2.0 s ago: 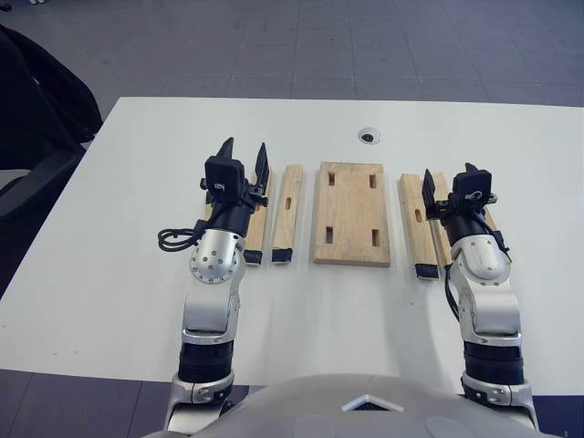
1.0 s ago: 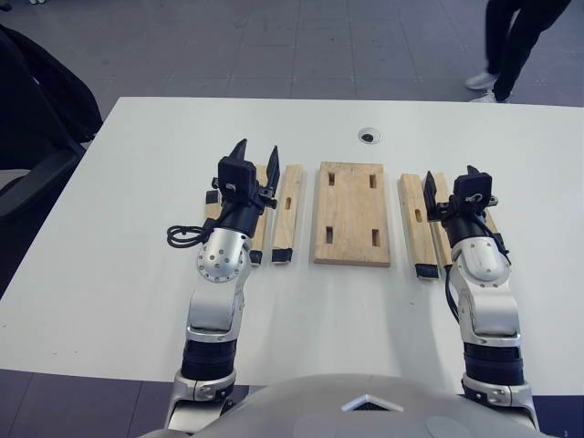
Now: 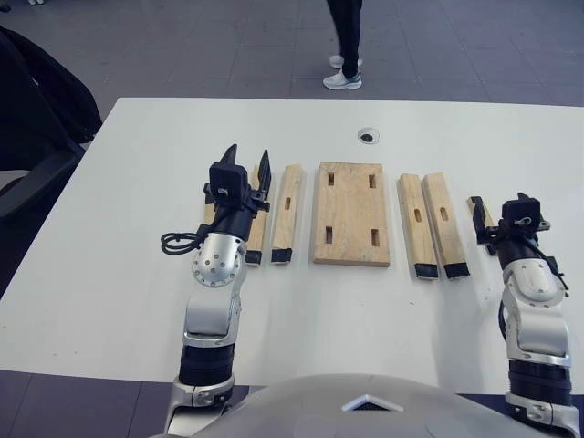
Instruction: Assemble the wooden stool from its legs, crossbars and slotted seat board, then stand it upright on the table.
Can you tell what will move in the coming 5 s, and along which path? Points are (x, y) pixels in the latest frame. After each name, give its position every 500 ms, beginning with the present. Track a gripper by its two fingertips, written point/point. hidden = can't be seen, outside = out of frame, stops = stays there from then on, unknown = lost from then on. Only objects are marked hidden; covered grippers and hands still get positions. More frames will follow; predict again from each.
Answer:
short wooden crossbar with black ends: (486, 225) (486, 225) (482, 197) (444, 150) (364, 138) (358, 148) (351, 159) (345, 170) (290, 165) (228, 164) (236, 177)
left gripper: (235, 144)/(266, 150) (238, 147)/(269, 152) (236, 148)/(267, 152) (261, 147)/(284, 148) (328, 146)/(336, 141) (326, 147)/(335, 141) (324, 148)/(335, 141) (321, 149)/(334, 141) (269, 139)/(281, 138) (211, 136)/(224, 139) (222, 151)/(233, 154)
right gripper: (477, 201)/(519, 193) (473, 225)/(509, 221) (472, 206)/(494, 203) (439, 165)/(457, 158) (364, 156)/(381, 141) (359, 167)/(374, 151) (354, 177)/(368, 161) (349, 188)/(361, 171) (360, 202)/(380, 178) (375, 210)/(398, 186) (371, 212)/(394, 189)

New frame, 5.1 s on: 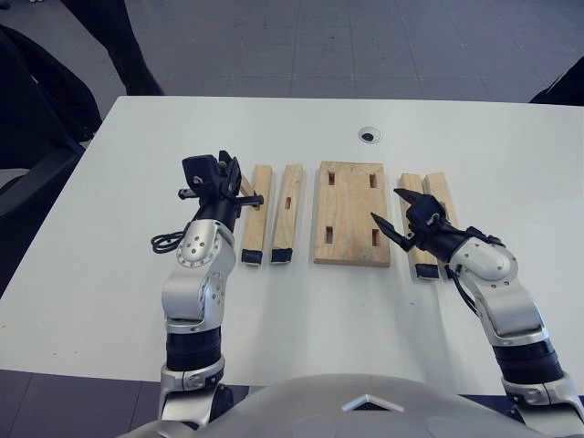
short wooden crossbar with black ends: (238, 180) (241, 183) (242, 187) (241, 190) (227, 190) (221, 191) stops
slotted wooden leg with black tip: (256, 214) (256, 214) (254, 217) (252, 219) (239, 217) stops
left gripper: (224, 154)/(235, 157) (227, 158)/(238, 162) (230, 162)/(241, 166) (232, 167)/(243, 170) (206, 197)/(243, 199) (210, 213)/(253, 213) (223, 232)/(264, 235) (205, 219)/(240, 228) (186, 151)/(225, 156) (172, 82)/(210, 75) (139, 45)/(184, 41)

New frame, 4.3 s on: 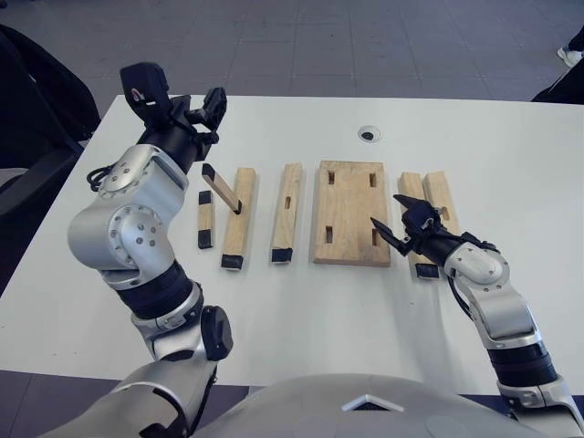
short wooden crossbar with black ends: (222, 188) (222, 188) (222, 188) (225, 188) (233, 189) (227, 189) (225, 190) (224, 190) (191, 120) (270, 71) (308, 85)
slotted wooden leg with black tip: (238, 217) (238, 217) (238, 217) (239, 217) (241, 218) (240, 218) (240, 219) (240, 219) (222, 152) (330, 88) (365, 106)
left gripper: (185, 97)/(221, 89) (152, 60)/(194, 54) (119, 22)/(168, 20) (104, 8)/(156, 7) (117, 30)/(166, 25) (106, 104)/(153, 104) (200, 231)/(236, 235) (222, 248)/(245, 248) (203, 194)/(229, 194) (294, 164)/(303, 158) (318, 177)/(329, 171)
right gripper: (370, 217)/(393, 195) (369, 218)/(392, 196) (368, 219)/(390, 197) (367, 221)/(389, 199) (366, 224)/(388, 202) (366, 223)/(389, 202) (368, 223)/(390, 202) (370, 224)/(391, 202) (379, 196)/(403, 182) (351, 143)/(354, 156) (345, 126)/(343, 150)

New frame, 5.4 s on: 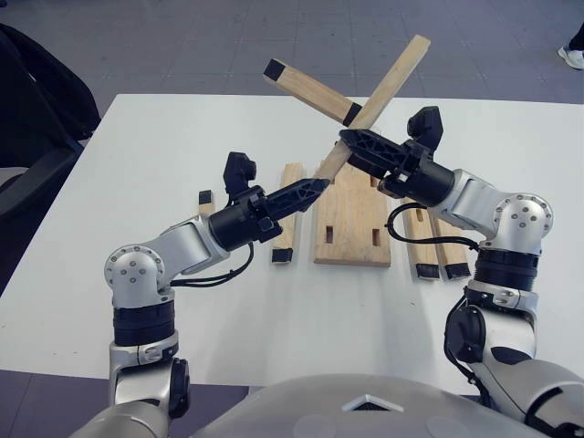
short wooden crossbar with black ends: (313, 93) (307, 96) (306, 99) (333, 102) (358, 100) (377, 98) (364, 101) (334, 116) (322, 130) (324, 137) (322, 146)
slotted wooden leg with black tip: (367, 118) (362, 122) (362, 126) (382, 130) (407, 126) (428, 121) (414, 116) (381, 125) (365, 137) (366, 145) (364, 155)
slotted wooden leg with black tip: (287, 214) (287, 214) (287, 214) (287, 214) (287, 214) (287, 214) (274, 212) (261, 205) stops
wooden seat board with four slots: (352, 214) (352, 214) (352, 214) (352, 214) (352, 213) (349, 213) (319, 227) (295, 231) stops
left gripper: (318, 186)/(329, 181) (309, 198)/(321, 190) (301, 209)/(320, 192) (266, 191)/(282, 178) (292, 208)/(301, 186) (324, 232)/(328, 199) (285, 243)/(293, 212) (254, 241)/(264, 209) (250, 236)/(258, 204) stops
right gripper: (339, 133)/(339, 146) (336, 139)/(339, 154) (336, 144)/(339, 157) (357, 145)/(361, 159) (378, 144)/(383, 156) (394, 144)/(400, 153) (381, 145)/(393, 141) (353, 155)/(370, 142) (340, 166)/(360, 152) (342, 172)/(361, 158) (339, 182)/(358, 167)

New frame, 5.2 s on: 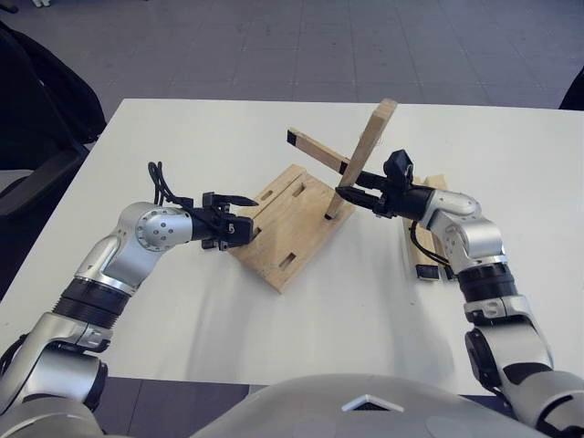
short wooden crossbar with black ends: (318, 151) (318, 158) (324, 158) (332, 156) (337, 157) (343, 160) (349, 162) (351, 161) (351, 159) (343, 150) (335, 141)
slotted wooden leg with black tip: (361, 161) (361, 170) (367, 170) (375, 168) (380, 171) (384, 175) (389, 179) (391, 178) (392, 174) (386, 157) (381, 141)
wooden seat board with four slots: (292, 231) (292, 232) (295, 233) (299, 233) (302, 235) (304, 237) (307, 238) (309, 237) (312, 236) (315, 233) (319, 230)
left gripper: (251, 236)/(259, 203) (252, 236)/(259, 205) (254, 237)/(261, 205) (256, 237)/(263, 205) (258, 236)/(265, 205) (261, 235)/(267, 204) (263, 235)/(269, 203) (264, 233)/(271, 201) (267, 233)/(274, 201) (276, 239)/(282, 207) (286, 245)/(290, 213)
right gripper: (335, 190)/(354, 173) (334, 197)/(353, 180) (339, 197)/(358, 180) (346, 196)/(365, 179) (351, 202)/(371, 183) (357, 211)/(376, 189) (362, 220)/(382, 194) (371, 227)/(391, 200) (380, 212)/(399, 188) (386, 116)/(404, 103) (393, 19)/(410, 17)

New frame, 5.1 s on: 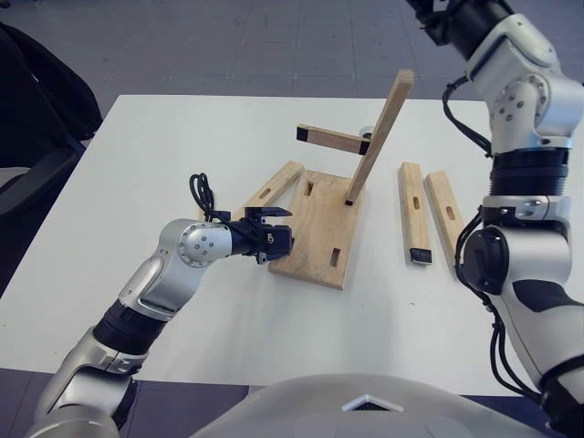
short wooden crossbar with black ends: (333, 140) (333, 140) (333, 141) (342, 146) (351, 146) (371, 151) (358, 164) (348, 151) (333, 131) (329, 126) (328, 128)
slotted wooden leg with black tip: (380, 138) (380, 138) (380, 139) (388, 145) (396, 148) (416, 160) (403, 176) (392, 160) (378, 128) (373, 118) (371, 120)
wooden seat board with four slots: (319, 229) (319, 229) (319, 229) (321, 232) (325, 230) (333, 230) (320, 242) (316, 232) (323, 218) (330, 214) (329, 214)
left gripper: (287, 246)/(292, 214) (287, 246)/(292, 214) (288, 245)/(293, 214) (289, 246)/(293, 214) (293, 240)/(293, 208) (301, 230)/(288, 200) (284, 235)/(274, 208) (283, 230)/(274, 202) (297, 224)/(289, 191) (273, 195)/(284, 184) (228, 160)/(264, 181)
right gripper: (394, 0)/(411, 0) (352, 9)/(363, 3) outside (361, 35)/(373, 31) outside (470, 127)/(505, 126) (414, 210)/(442, 202) (373, 218)/(396, 203) (375, 176)/(399, 163) (412, 192)/(443, 182) (453, 237)/(490, 230)

